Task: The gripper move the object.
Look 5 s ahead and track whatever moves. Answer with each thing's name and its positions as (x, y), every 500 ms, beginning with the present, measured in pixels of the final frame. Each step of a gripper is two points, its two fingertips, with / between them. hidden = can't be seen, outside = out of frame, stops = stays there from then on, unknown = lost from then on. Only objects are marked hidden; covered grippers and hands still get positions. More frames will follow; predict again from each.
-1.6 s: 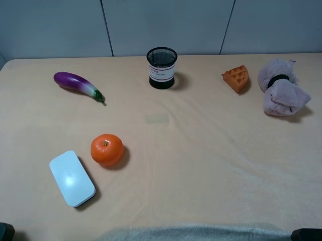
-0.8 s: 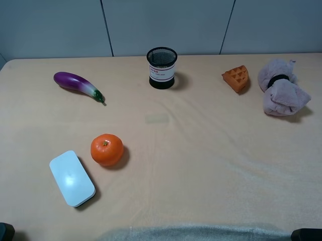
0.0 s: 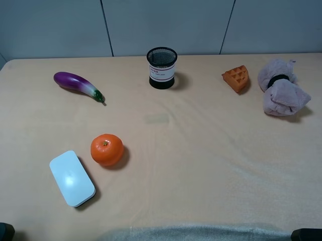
black robot gripper: outside outside outside (13, 65)/(8, 34) (34, 71)/(30, 40) (45, 78)/(43, 51) (50, 84)/(49, 60) (60, 88)/(60, 64) (69, 91)/(70, 68) (74, 94)/(76, 73) (78, 95)/(79, 78)

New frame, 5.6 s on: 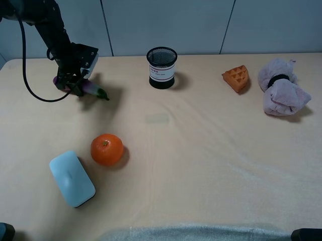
purple toy eggplant: (80, 86) (79, 85) (78, 82) (74, 74) (74, 69) (87, 68) (104, 73) (122, 81) (138, 89) (141, 99) (140, 109)
black robot gripper: (80, 95)/(84, 81) (79, 94)/(83, 79) (78, 92)/(81, 77) (75, 84)/(79, 69) (75, 80)/(79, 64) (87, 79)/(92, 63) (102, 84)/(109, 69) (120, 92)/(128, 77) (134, 101)/(144, 85) (135, 111)/(147, 95) (134, 122)/(146, 105)

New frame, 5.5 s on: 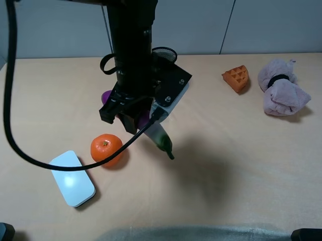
purple toy eggplant: (139, 119) (139, 123) (144, 124) (145, 134) (146, 137) (146, 141) stops
black robot gripper: (132, 133)/(146, 116) (132, 137)/(146, 119) (137, 136)/(151, 120) (139, 145)/(151, 130) (139, 149)/(151, 134) (140, 149)/(155, 130) (141, 145)/(156, 125) (143, 140)/(157, 120) (143, 125)/(156, 103) (145, 109)/(155, 84) (140, 96)/(148, 68)

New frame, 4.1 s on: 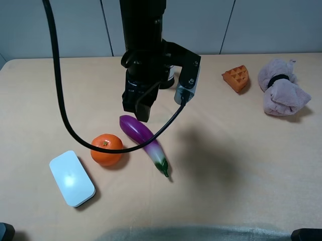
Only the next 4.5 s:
black robot gripper: (143, 121)/(155, 98) (145, 106)/(155, 80) (136, 94)/(143, 64) (106, 92)/(105, 54) (61, 94)/(46, 55) outside outside outside outside outside

